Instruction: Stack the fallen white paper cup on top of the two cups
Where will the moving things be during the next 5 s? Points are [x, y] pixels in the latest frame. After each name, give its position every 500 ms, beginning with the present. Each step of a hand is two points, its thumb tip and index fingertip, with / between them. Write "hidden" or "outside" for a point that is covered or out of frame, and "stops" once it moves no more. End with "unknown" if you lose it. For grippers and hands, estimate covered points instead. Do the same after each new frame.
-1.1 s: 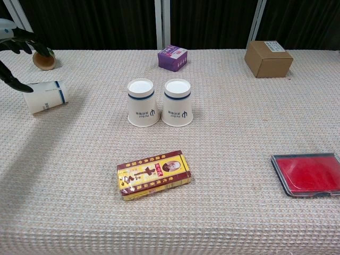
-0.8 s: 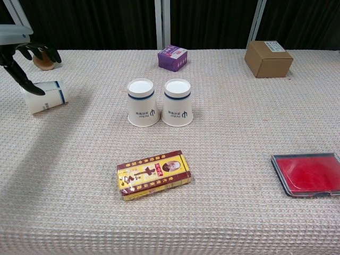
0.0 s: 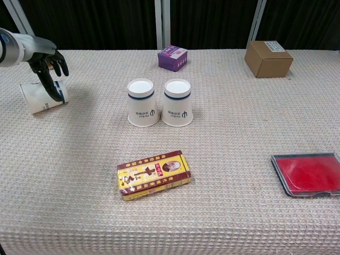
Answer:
white paper cup with blue stripe: [45, 97] [45, 97] [50, 83] [81, 52] [128, 43] [159, 56] [162, 61] [162, 64] [159, 64] stops
black five-fingered robot hand: [60, 100]/[67, 75] [55, 104]/[58, 82] [60, 89]/[62, 67] [89, 54]/[86, 28] [132, 42]/[129, 15] [163, 56]/[161, 28] [167, 62]/[164, 34] [166, 66]/[163, 37] [162, 66]/[160, 37] [156, 63]/[155, 29] [149, 57]/[149, 12]

